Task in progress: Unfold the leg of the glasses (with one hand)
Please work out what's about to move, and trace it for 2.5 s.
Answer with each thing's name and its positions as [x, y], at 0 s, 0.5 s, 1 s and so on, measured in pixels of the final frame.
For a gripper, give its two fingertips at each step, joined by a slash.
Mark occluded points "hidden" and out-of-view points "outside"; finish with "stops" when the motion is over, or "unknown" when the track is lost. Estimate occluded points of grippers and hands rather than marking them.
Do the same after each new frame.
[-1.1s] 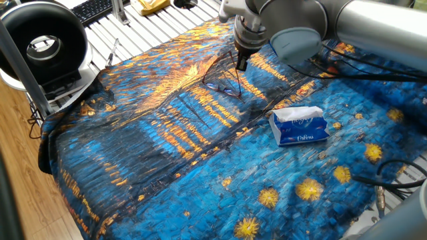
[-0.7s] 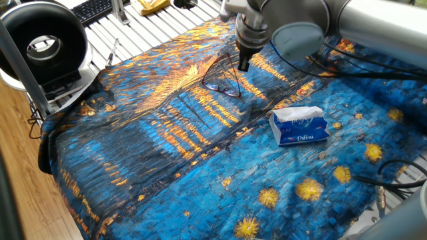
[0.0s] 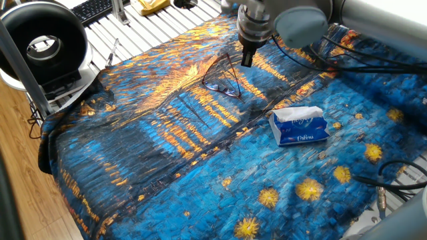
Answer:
gripper: [246, 61]/[246, 61] [246, 68]/[247, 68] [241, 77]/[241, 77] [242, 78]/[242, 78] [232, 75]/[233, 75] [231, 79]/[231, 78]

